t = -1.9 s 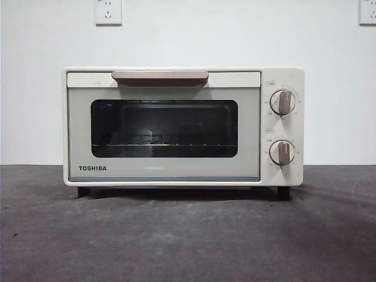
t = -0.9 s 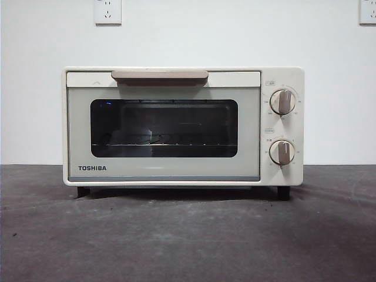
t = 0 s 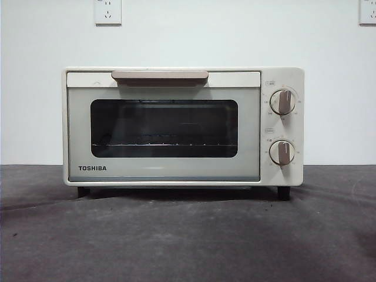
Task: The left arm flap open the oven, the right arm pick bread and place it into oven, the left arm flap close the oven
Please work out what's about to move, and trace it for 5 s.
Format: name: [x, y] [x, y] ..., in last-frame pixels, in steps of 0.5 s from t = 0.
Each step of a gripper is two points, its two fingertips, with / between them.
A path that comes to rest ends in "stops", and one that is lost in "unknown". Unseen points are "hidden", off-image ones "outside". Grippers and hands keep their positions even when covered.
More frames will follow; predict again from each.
golden bread: hidden hidden hidden hidden hidden hidden hidden hidden hidden [372, 151] [371, 56]
right gripper: outside outside outside outside outside outside [375, 180]/[375, 182] [371, 214]/[375, 216] outside [375, 153]/[375, 155] outside

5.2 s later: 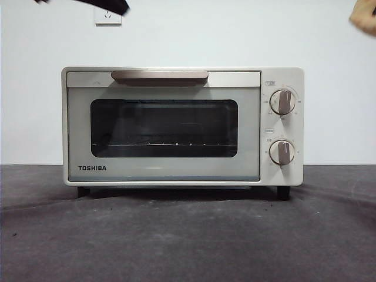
toaster oven door with window and handle: [164, 126] [164, 126] [164, 126] [164, 126] [162, 126] [159, 133] [156, 156] [157, 197] stops
golden bread: [370, 16] hidden hidden hidden hidden hidden hidden hidden [350, 2] [261, 46] [203, 101]
left gripper: [123, 15]/[129, 9] [144, 64]/[149, 58] [147, 70]/[153, 66] [149, 74]/[154, 70] [149, 79]/[155, 75] [148, 108]/[155, 103] [122, 156]/[131, 150] [111, 186]/[119, 180] [65, 33]/[73, 26] outside outside
right gripper: outside outside outside outside outside outside outside outside outside [263, 31]/[290, 40] [201, 83]/[223, 95]

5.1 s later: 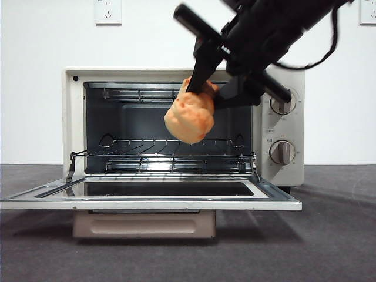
toaster oven door with window and handle: [157, 197] [157, 197] [157, 197] [157, 197] [157, 197] [157, 197] [157, 197] [157, 197] [157, 196] [157, 186] [159, 152]
golden bread: [191, 112] [193, 118] [202, 121] [202, 129] [200, 135] [200, 135] [200, 135] [200, 135] [201, 135] [202, 133] [202, 128]
left gripper: outside outside outside outside outside outside [29, 99]/[37, 93] [10, 188]/[18, 182] [1, 225]/[8, 220] [9, 222]/[13, 217] [44, 169]/[49, 165]
right gripper: [188, 93]/[210, 106] [192, 103]/[213, 112] [194, 106]/[220, 119] [181, 106]/[220, 129] [180, 83]/[224, 113] [192, 31]/[243, 72] outside outside outside outside outside

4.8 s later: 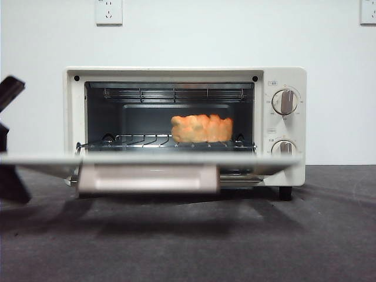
toaster oven door with window and handle: [156, 169] [164, 125] stops
left gripper: [24, 203]/[31, 199] [76, 112]/[79, 108] [76, 79]/[78, 75] outside outside outside outside outside outside outside outside

